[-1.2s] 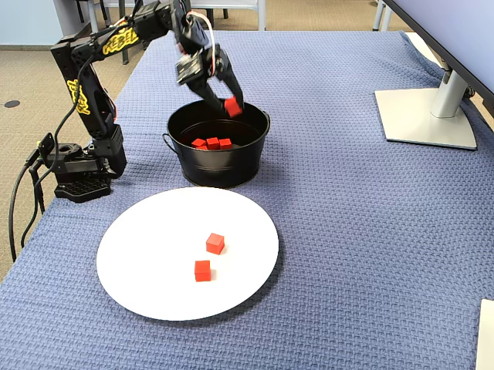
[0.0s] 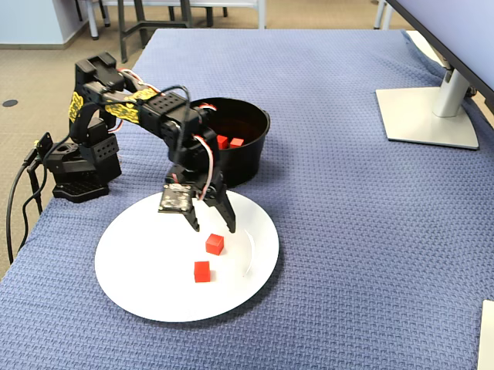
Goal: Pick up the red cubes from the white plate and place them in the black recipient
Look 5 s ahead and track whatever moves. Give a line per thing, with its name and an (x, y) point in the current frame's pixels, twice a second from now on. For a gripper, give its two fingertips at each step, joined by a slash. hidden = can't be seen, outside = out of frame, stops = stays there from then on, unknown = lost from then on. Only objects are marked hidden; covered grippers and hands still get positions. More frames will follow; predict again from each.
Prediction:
red cube: (215, 244) (215, 244) (215, 244) (209, 243) (222, 174) (230, 140) (230, 150) stops
red cube: (202, 271) (202, 271) (202, 271) (202, 271) (202, 271) (202, 271) (202, 271) (202, 271) (202, 271) (203, 263) (208, 219)
gripper: (203, 234)/(224, 235) (208, 241)/(228, 244) (206, 243)/(220, 246) (206, 242)/(209, 243) (210, 204)/(213, 204) (229, 118)/(231, 117) (229, 136)/(253, 126) (186, 236)/(212, 234) (189, 261)/(211, 261) (188, 269)/(206, 270) (189, 274)/(195, 274)

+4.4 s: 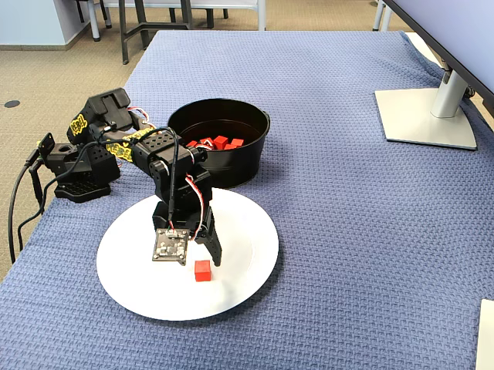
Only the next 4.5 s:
red cube: (202, 271) (207, 227) (212, 183) (217, 140) (229, 143) (231, 147) stops
gripper: (187, 268)/(207, 269) (188, 274)/(200, 275) (190, 271)/(193, 271) (214, 145)/(216, 144) (210, 112)/(229, 99) (197, 110)/(216, 97) (198, 116)/(215, 105) (171, 142)/(184, 135) (151, 179)/(160, 176) (155, 182)/(155, 182)

